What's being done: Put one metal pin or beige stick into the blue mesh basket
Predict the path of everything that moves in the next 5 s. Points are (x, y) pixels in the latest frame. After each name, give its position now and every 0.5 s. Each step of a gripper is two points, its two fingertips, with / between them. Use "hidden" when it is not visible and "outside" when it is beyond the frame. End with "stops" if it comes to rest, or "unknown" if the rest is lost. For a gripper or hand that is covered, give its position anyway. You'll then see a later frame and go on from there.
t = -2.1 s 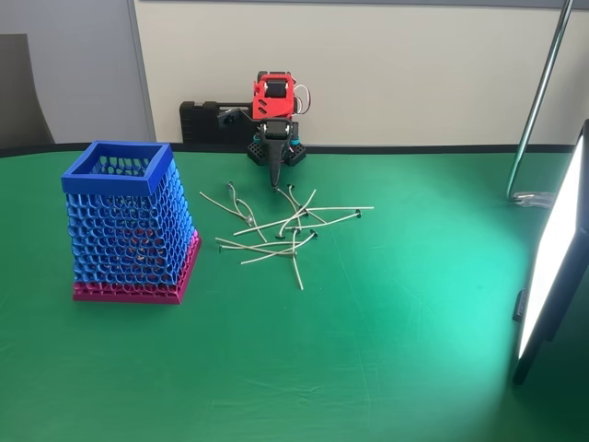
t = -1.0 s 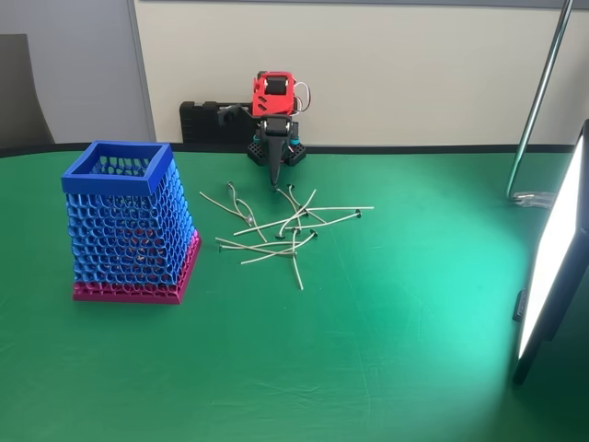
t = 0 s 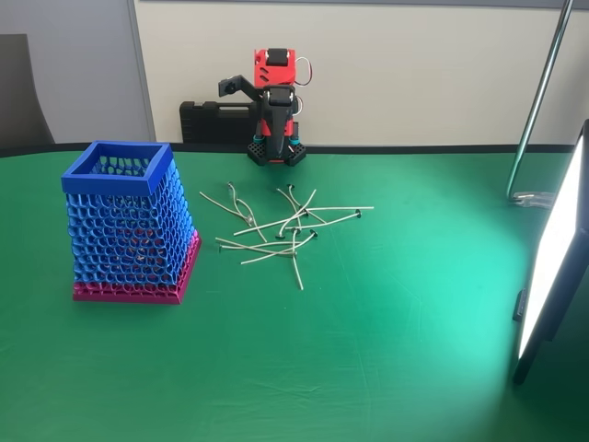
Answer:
gripper: (278, 161)/(279, 158) (280, 157)/(280, 154) (284, 161)/(284, 161) (262, 157)/(261, 158) (237, 171)/(236, 174) (237, 183)/(242, 187) (236, 196)/(247, 199) (240, 208)/(252, 211) (242, 214)/(254, 218) (244, 217)/(257, 220) (246, 219)/(259, 223)

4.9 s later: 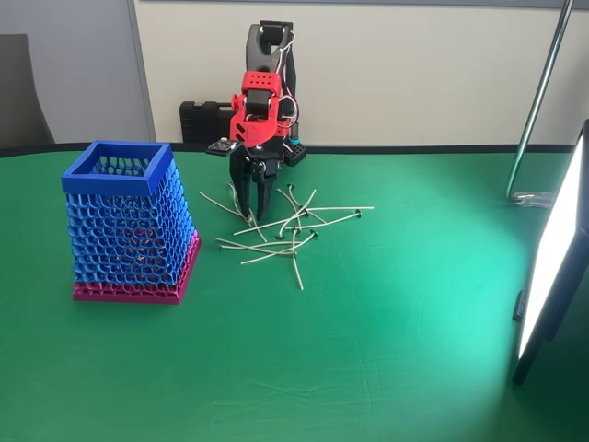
beige wick with metal tab: (227, 208) (227, 208) (226, 209) (226, 200) (226, 189) (226, 168) (217, 122) (188, 78) (146, 74) (121, 97) (116, 122)
gripper: (246, 219)/(259, 223) (246, 220)/(256, 223) (249, 220)/(253, 221) (250, 219)/(251, 219) (251, 211)/(252, 212) (254, 183)/(255, 183) (238, 130)/(238, 130) (199, 75)/(199, 74) (144, 71)/(144, 71) (107, 94)/(107, 94) (113, 125)/(113, 124)

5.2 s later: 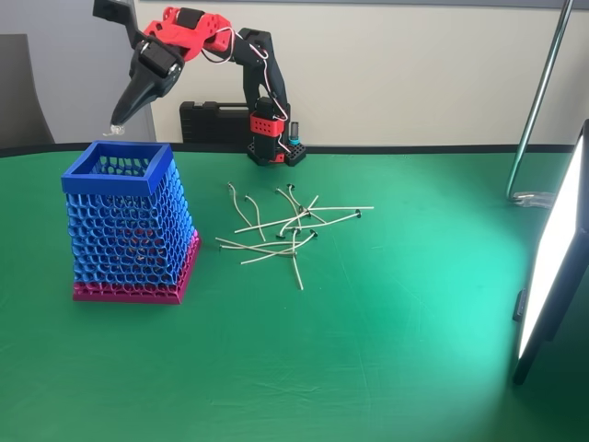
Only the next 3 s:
gripper: (109, 124)/(109, 123) (103, 122)/(104, 107) (134, 116)/(134, 115) (229, 93)/(230, 93) (272, 108)/(272, 107) (274, 145)/(274, 145) (268, 179)/(268, 179)

